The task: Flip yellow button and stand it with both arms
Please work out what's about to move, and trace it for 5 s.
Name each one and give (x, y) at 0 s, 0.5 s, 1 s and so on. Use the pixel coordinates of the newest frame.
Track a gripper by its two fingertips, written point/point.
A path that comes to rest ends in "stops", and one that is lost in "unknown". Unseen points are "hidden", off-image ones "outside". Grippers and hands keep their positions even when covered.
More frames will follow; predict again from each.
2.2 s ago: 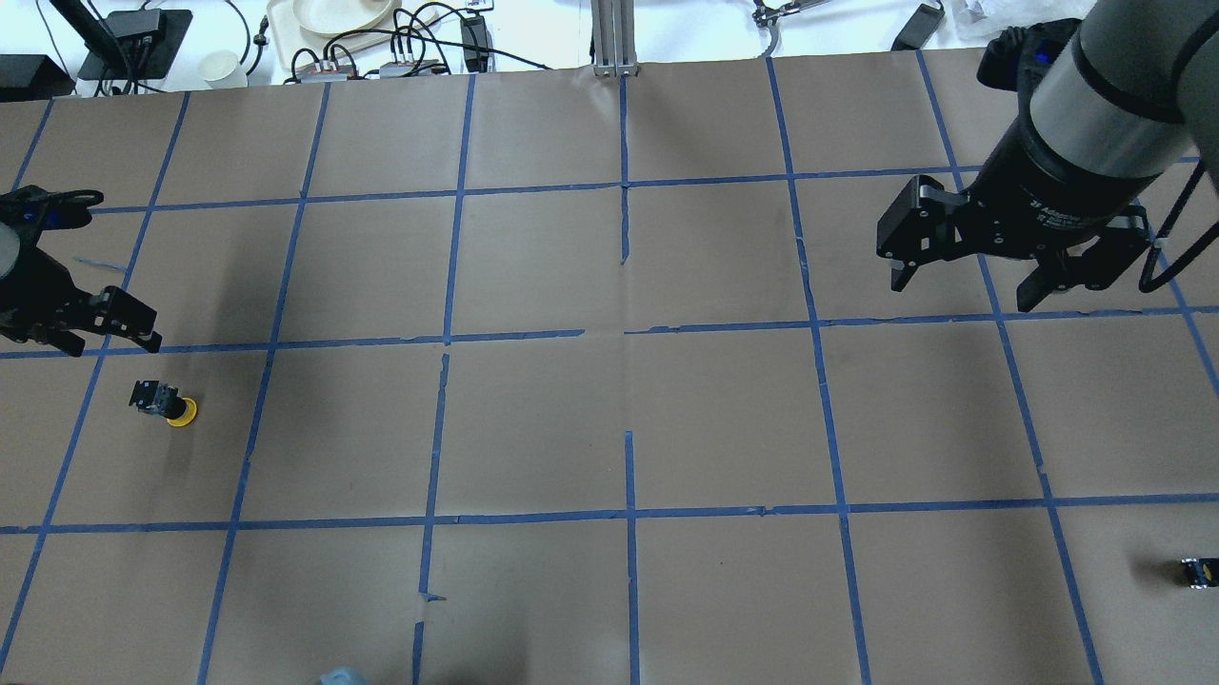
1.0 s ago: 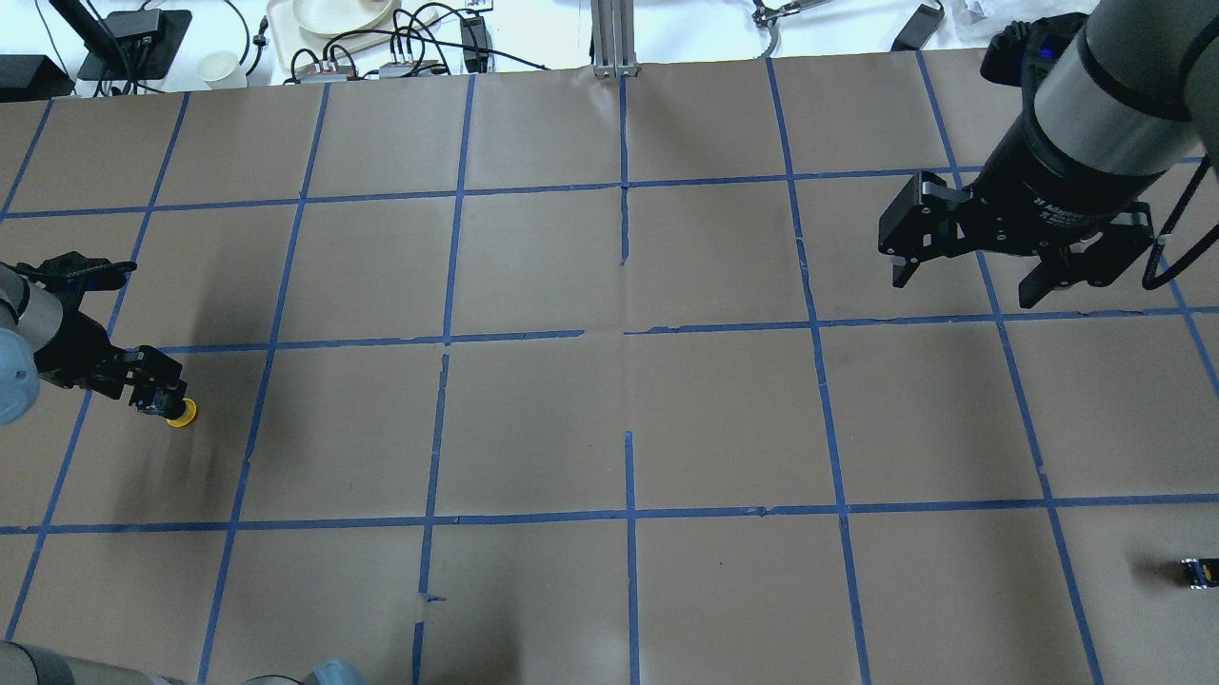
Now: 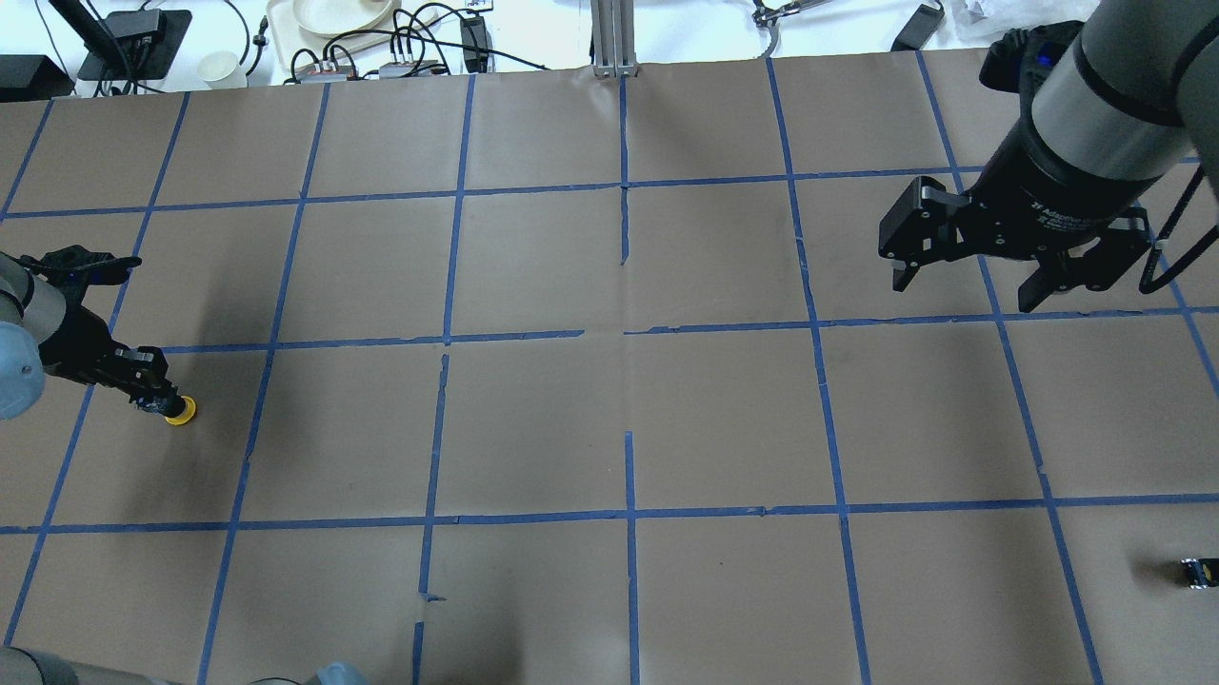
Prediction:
yellow push button: (166, 403) (213, 356) (358, 331) (525, 295) (648, 256) (669, 245) stops
robot's left gripper: (138, 381)/(162, 381) (184, 336)/(206, 337) (378, 309)/(394, 300) (552, 282)/(561, 258) (627, 257)/(630, 226) (633, 254)/(636, 222) stops
robot's right gripper: (903, 283)/(1018, 302) (907, 286)/(1022, 305) (887, 273)/(999, 303) (798, 197)/(874, 278) (764, 113)/(806, 224) (750, 143)/(784, 262) (729, 181)/(763, 298) (707, 203)/(742, 319) (693, 189)/(722, 307) (689, 204)/(714, 307) (685, 231)/(698, 285)

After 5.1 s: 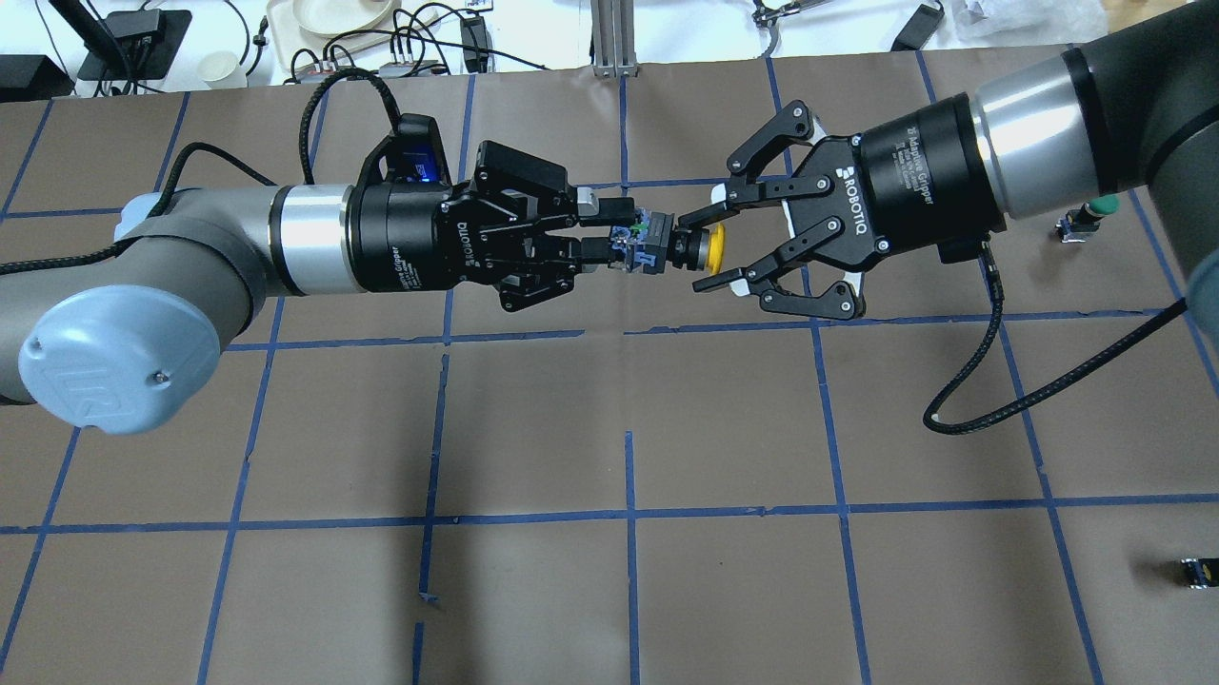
yellow push button: (667, 244) (667, 245) (703, 233) (805, 287) (941, 336) (1040, 332) (1110, 320) (1135, 323) (1141, 331) (1130, 342) (1130, 347)
robot's left gripper: (636, 246)/(637, 214) (628, 267)/(630, 199) (605, 297)/(619, 207) (512, 310)/(555, 256) (381, 289)/(446, 260) (275, 259)/(358, 248) (292, 221)/(385, 209) (320, 223)/(415, 217) (295, 226)/(389, 225) (282, 198)/(378, 196) (285, 199)/(380, 200)
robot's right gripper: (685, 231)/(698, 285) (686, 231)/(698, 284) (715, 216)/(728, 267) (811, 258)/(838, 294) (939, 316)/(978, 319) (1052, 324)/(1086, 310) (1115, 308)/(1147, 292) (1140, 307)/(1171, 291) (1142, 326)/(1173, 311) (1131, 336)/(1161, 322) (1130, 341)/(1160, 327)

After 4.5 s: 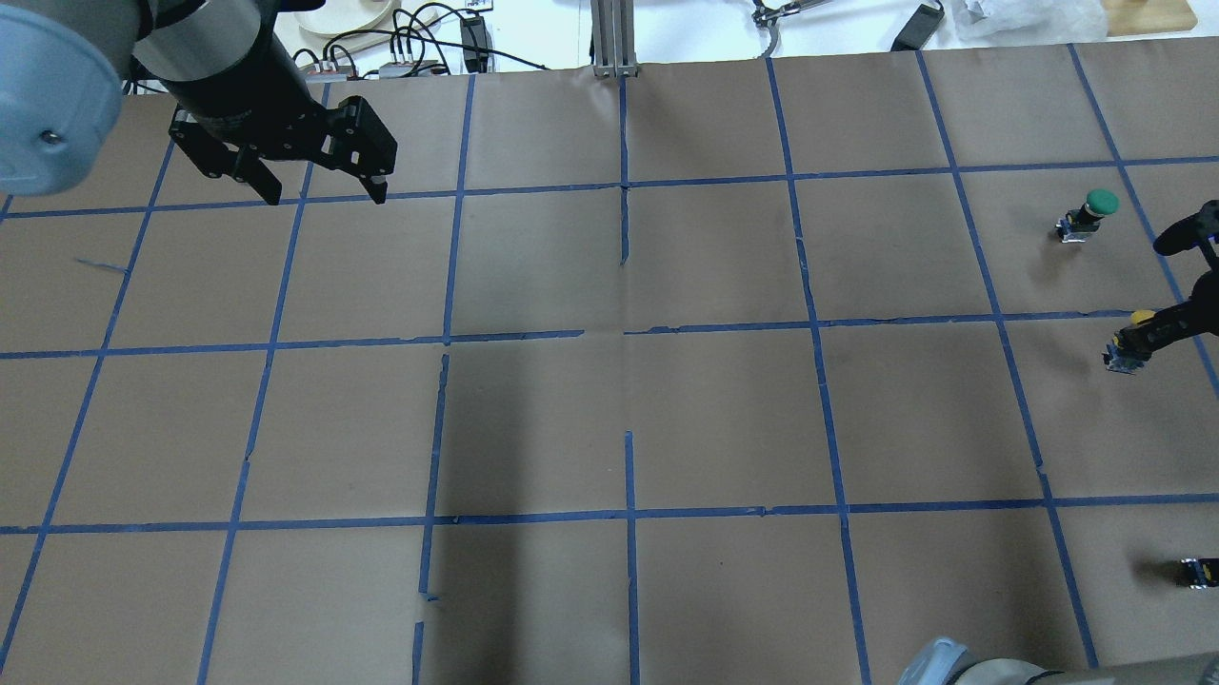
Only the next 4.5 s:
yellow push button: (1130, 342) (1130, 348) (1128, 353) (1126, 359) stops
robot's left gripper: (282, 198)/(378, 196) (285, 199)/(381, 200) (284, 191)/(380, 193) (282, 181)/(379, 182) (283, 184)/(380, 186) (283, 190)/(381, 190) (290, 199)/(385, 200) (286, 223)/(384, 224) (285, 242)/(382, 241) (279, 237)/(377, 232)
robot's right gripper: (1131, 337)/(1161, 323) (1130, 341)/(1160, 328) (1130, 351)/(1159, 339) (1130, 354)/(1160, 341) (1119, 367)/(1163, 348) (1122, 374)/(1190, 345) (1149, 349)/outside (1045, 282)/(1146, 294) (886, 311)/(998, 321) (886, 339)/(1008, 345)

